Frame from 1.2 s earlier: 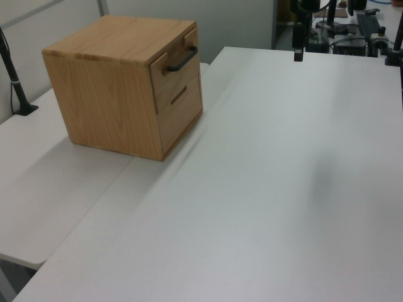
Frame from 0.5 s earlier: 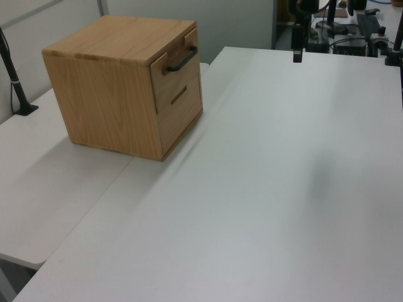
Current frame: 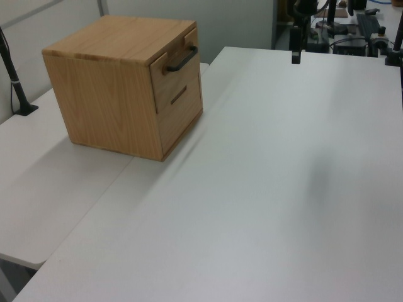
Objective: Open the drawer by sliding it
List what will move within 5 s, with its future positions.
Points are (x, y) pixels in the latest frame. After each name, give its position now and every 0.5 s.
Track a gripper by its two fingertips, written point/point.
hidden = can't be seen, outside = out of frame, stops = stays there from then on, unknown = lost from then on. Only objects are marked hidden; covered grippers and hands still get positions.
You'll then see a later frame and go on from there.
wooden drawer with black handle: (147, 67) (147, 67) (147, 67) (147, 67) (147, 67) (147, 67) (147, 67) (147, 67) (148, 67) (150, 67) (168, 70)
gripper: (303, 50)/(296, 63) (308, 47)/(287, 57) (291, 44)/(259, 41) (249, 64)/(220, 51) (217, 69)/(193, 50) (202, 71)/(183, 50) (194, 64)/(184, 52) (191, 64)/(183, 54) (188, 62)/(185, 58) (191, 62)/(188, 59) (213, 65)/(209, 61)

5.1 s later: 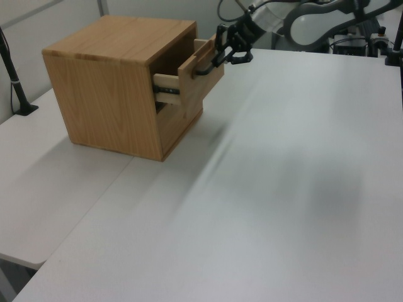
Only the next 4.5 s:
wooden drawer with black handle: (171, 70) (190, 73) (197, 74) stops
gripper: (217, 66)/(213, 62) (239, 68)/(236, 65) (247, 71)/(241, 66) (266, 65)/(244, 45) (284, 48)/(256, 34) (303, 48)/(274, 47) (310, 46)/(291, 56) (308, 44)/(295, 59) (306, 50)/(299, 67) (305, 53)/(299, 67)

